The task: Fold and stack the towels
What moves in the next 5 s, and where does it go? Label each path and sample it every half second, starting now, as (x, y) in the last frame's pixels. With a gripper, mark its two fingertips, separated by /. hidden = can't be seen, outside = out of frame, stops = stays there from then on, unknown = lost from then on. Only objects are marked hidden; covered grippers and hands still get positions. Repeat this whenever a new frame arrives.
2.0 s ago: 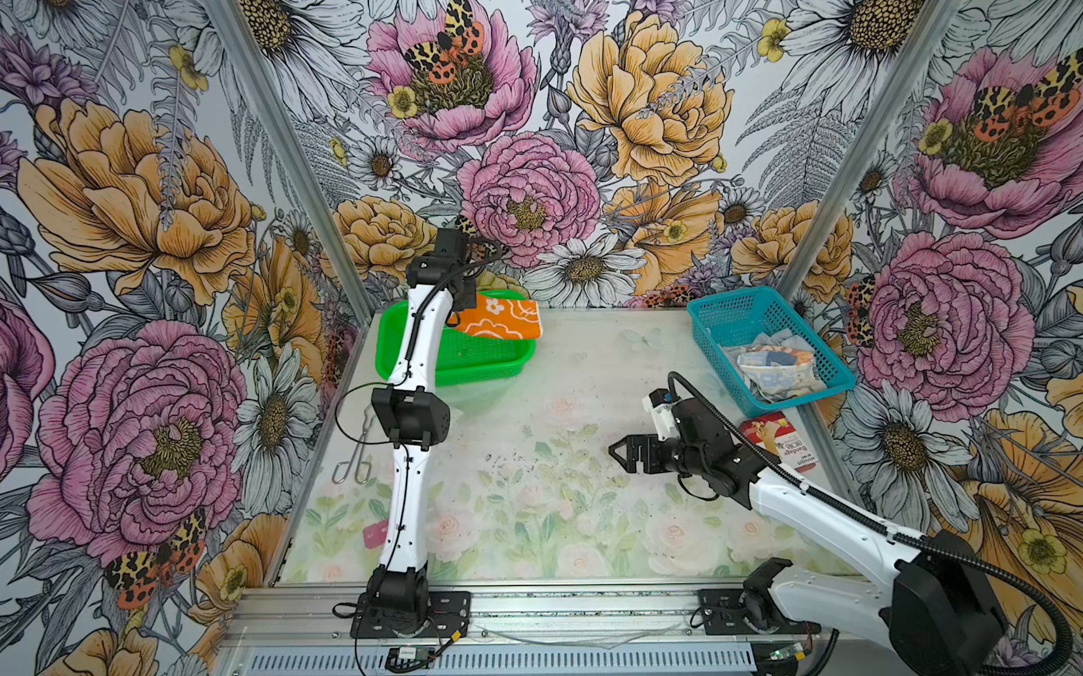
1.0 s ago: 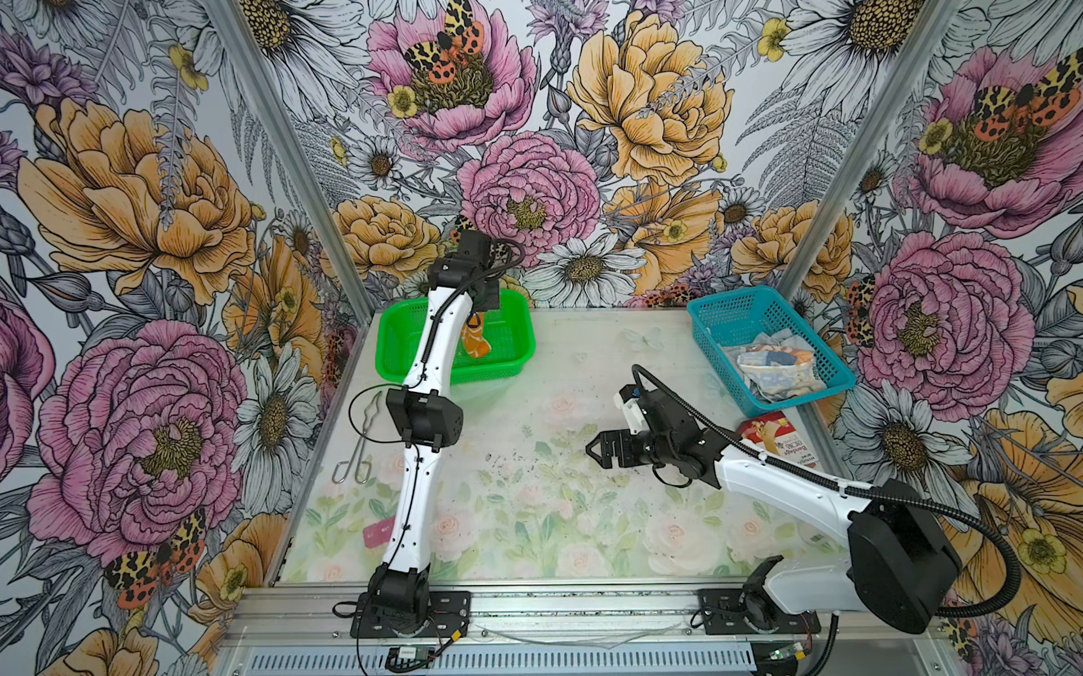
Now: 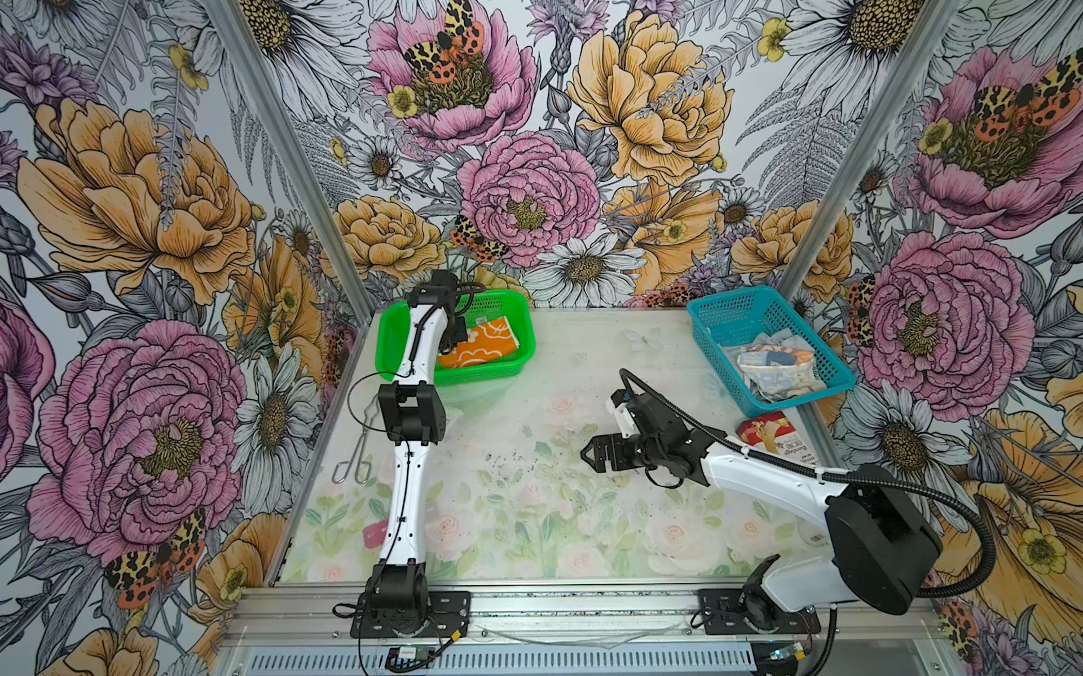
left gripper: (445, 352)/(448, 353) (439, 349)/(442, 350) (430, 340)/(443, 341) (483, 342)/(506, 334) (585, 297)/(599, 277) (573, 362)/(592, 339) (558, 415)/(588, 380) (554, 433)/(582, 395) (558, 441)/(584, 404) stops
right gripper: (580, 453)/(597, 473) (568, 453)/(587, 472) (567, 453)/(585, 472) (603, 429)/(620, 451) (711, 352)/(723, 375) (779, 340)/(793, 360) (776, 336)/(788, 354) (776, 336)/(789, 355) (770, 340)/(782, 357) (764, 341)/(773, 354) (757, 343)/(764, 351)

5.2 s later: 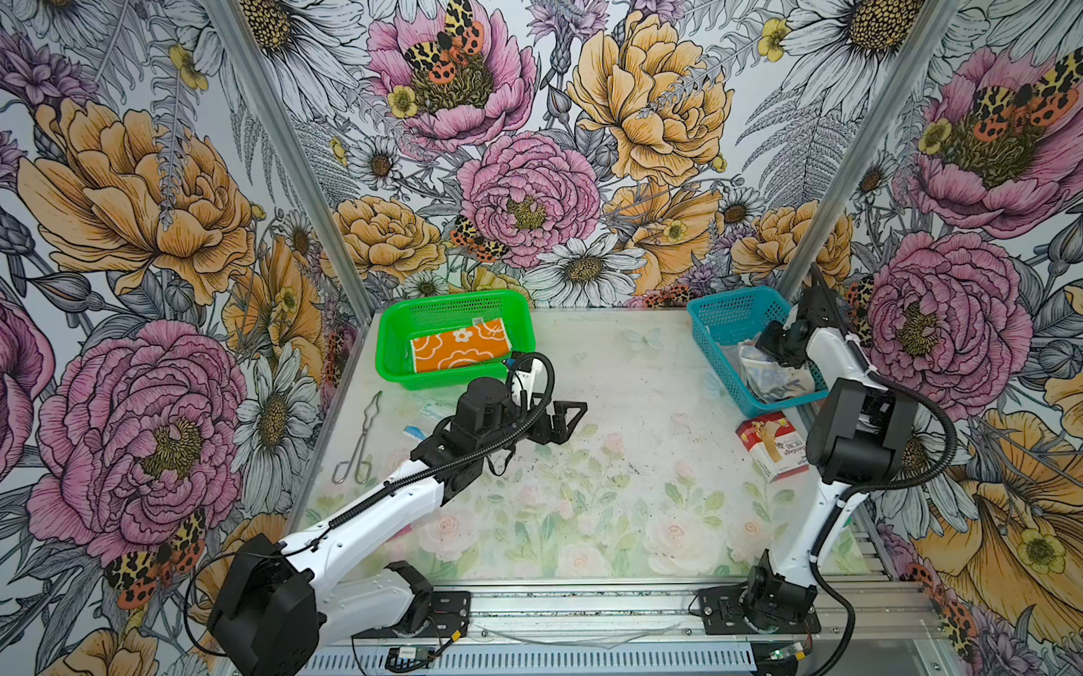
towel with RABBIT lettering: (775, 368) (716, 344) (641, 393) (616, 455) (597, 454) (585, 481) (588, 506) (589, 509) (589, 509) (583, 503) (575, 496)
left gripper: (562, 443)/(587, 404) (561, 450)/(587, 408) (551, 459)/(573, 419) (547, 469)/(565, 432) (528, 464)/(544, 428) (508, 469)/(520, 438) (517, 499)/(527, 476) (523, 515)/(531, 497) (529, 515)/(532, 505) (517, 505)/(519, 499) (499, 495)/(502, 490)
right gripper: (755, 343)/(760, 350) (720, 301)/(724, 306) (653, 344)/(656, 349) (624, 400)/(627, 405) (595, 423)/(599, 428) (559, 484)/(563, 490) (570, 469)/(580, 485) (593, 440)/(604, 458) (602, 434)/(611, 450) (610, 432)/(616, 442) (609, 430)/(613, 435)

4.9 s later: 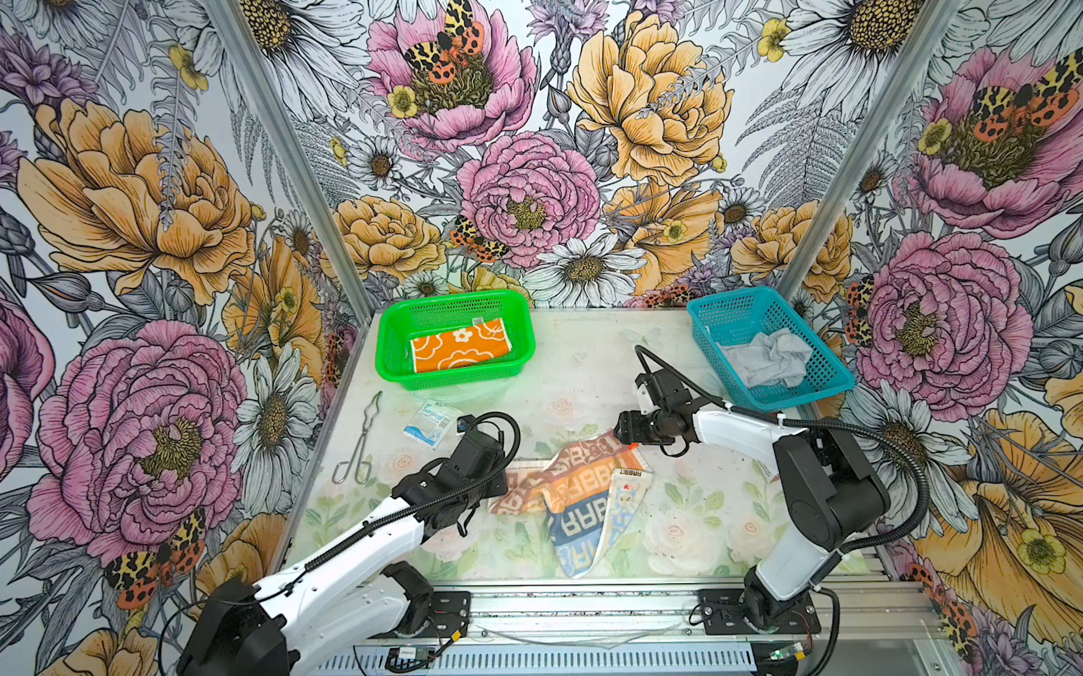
towel with RABBIT lettering: (577, 497) (569, 492) (563, 485) (550, 480) (550, 475) (552, 466) (563, 430) (587, 417) (607, 480) (605, 485) (604, 488)
left gripper: (501, 495)/(504, 490) (494, 493)/(498, 488) (492, 478)/(496, 473) (496, 451)/(499, 446) (504, 441)/(508, 436) (505, 433)/(508, 428) (516, 408)/(519, 403) (529, 412)/(533, 404) (508, 477)/(513, 460) (504, 502)/(509, 485) (501, 519)/(506, 502)
right gripper: (614, 433)/(618, 438) (596, 424)/(599, 429) (614, 411)/(618, 422) (604, 394)/(616, 414) (575, 412)/(585, 426) (584, 418)/(589, 424) (610, 401)/(614, 406) (616, 413)/(623, 421) (587, 394)/(602, 412) (560, 409)/(574, 422) (541, 422)/(554, 431)

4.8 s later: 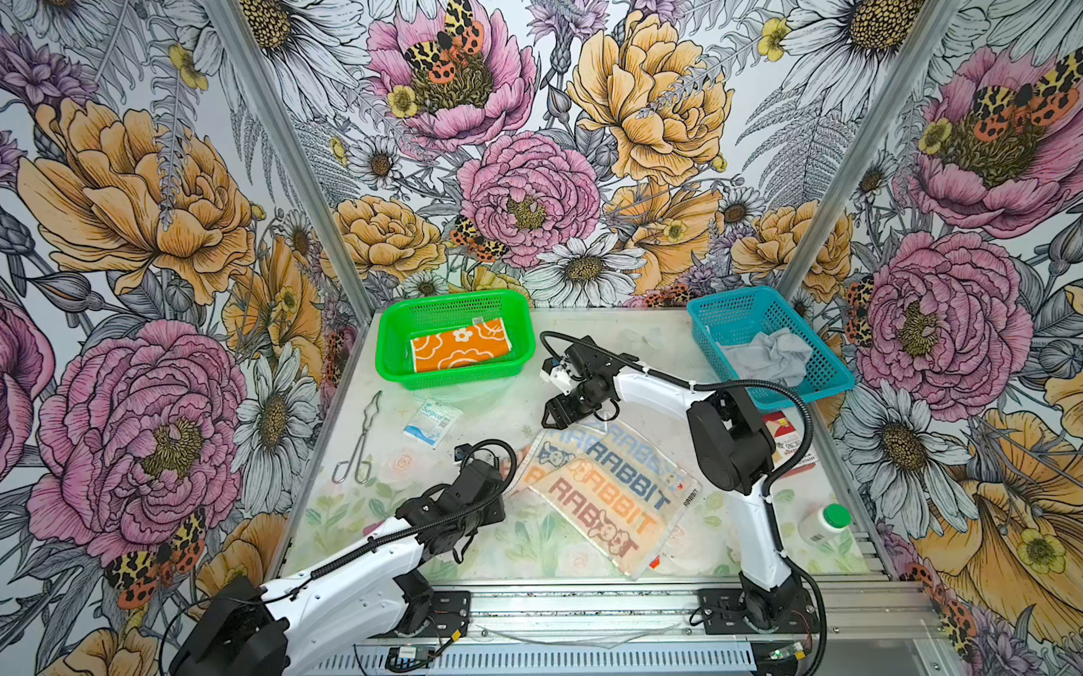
towel with RABBIT lettering: (604, 488) (604, 488) (602, 486) (605, 471) (622, 423) (625, 419) (611, 446) (611, 445) (612, 437) stops
left gripper: (501, 519)/(506, 502) (501, 519)/(506, 502) (502, 498)/(506, 487) (506, 460)/(510, 455) (520, 385)/(523, 380) (538, 361)/(541, 356) (532, 351)/(536, 346) (547, 348)/(550, 343) (565, 344)/(568, 339) (572, 343)/(579, 335) (576, 347)/(589, 332)
right gripper: (541, 419)/(555, 429) (541, 427)/(551, 434) (545, 413)/(552, 419) (573, 391)/(578, 396) (666, 354)/(670, 359) (718, 345)/(722, 350) (685, 349)/(688, 354) (658, 344)/(660, 350) (646, 344)/(648, 349) (646, 355)/(649, 366) (654, 370)/(658, 390)

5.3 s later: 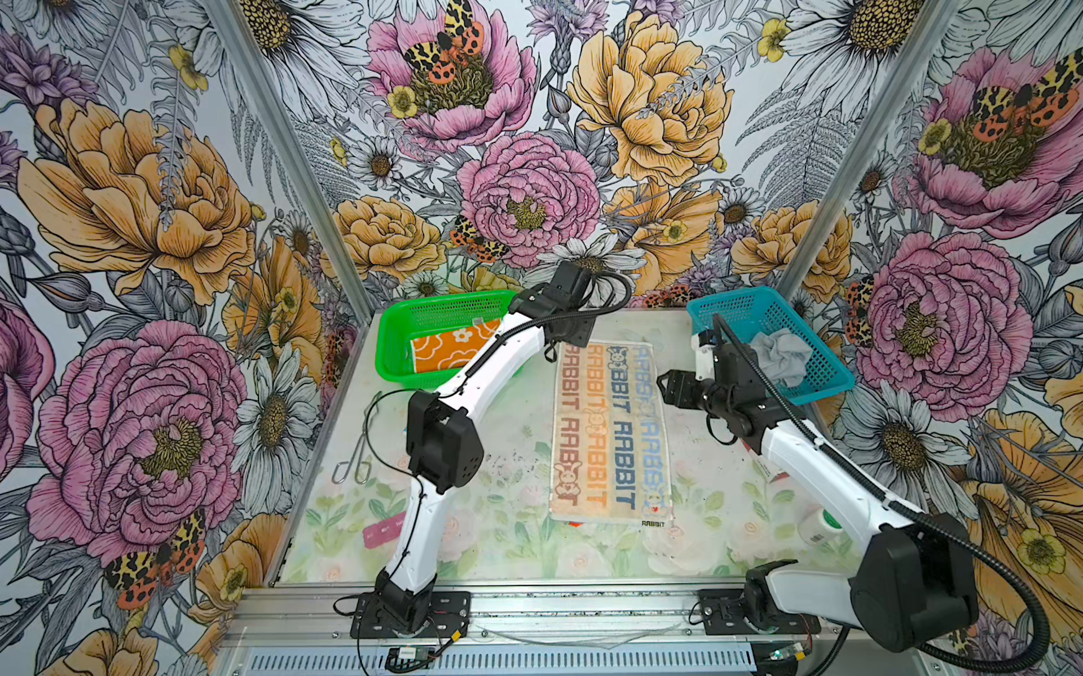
left gripper: (579, 348)/(594, 331) (543, 476)/(555, 454) (545, 526)/(555, 505) (552, 530)/(559, 512) (557, 529)/(562, 516) (557, 529)/(560, 524) (553, 537)/(556, 532) (549, 521)/(552, 515) (547, 491)/(550, 485) (550, 433)/(553, 428) (552, 386)/(555, 381)
right gripper: (658, 379)/(663, 402) (662, 459)/(672, 479) (658, 496)/(668, 515) (657, 512)/(665, 530) (661, 517)/(667, 530) (663, 521)/(666, 528) (662, 526)/(665, 533) (662, 515)/(665, 521) (662, 492)/(664, 497) (655, 436)/(657, 441) (648, 389)/(650, 394)

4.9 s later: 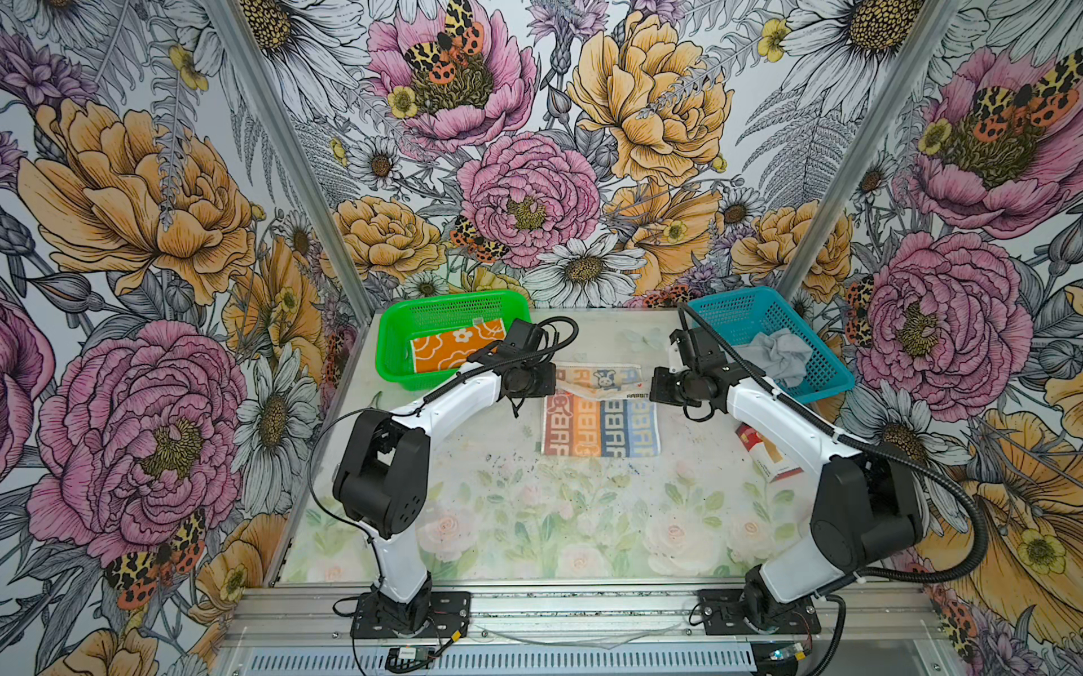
left gripper: (552, 387)/(555, 382) (553, 384)/(557, 379) (555, 375)/(558, 369) (555, 368)/(558, 363) (554, 362)/(561, 357) (553, 382)/(567, 376) (554, 436)/(569, 429) (551, 459)/(561, 452) stops
right gripper: (650, 390)/(652, 395) (643, 385)/(645, 390) (640, 374)/(642, 379) (640, 369)/(642, 375) (637, 366)/(642, 373) (631, 382)/(643, 392) (631, 422)/(643, 433) (642, 444)/(649, 452) (647, 454)/(651, 459) stops

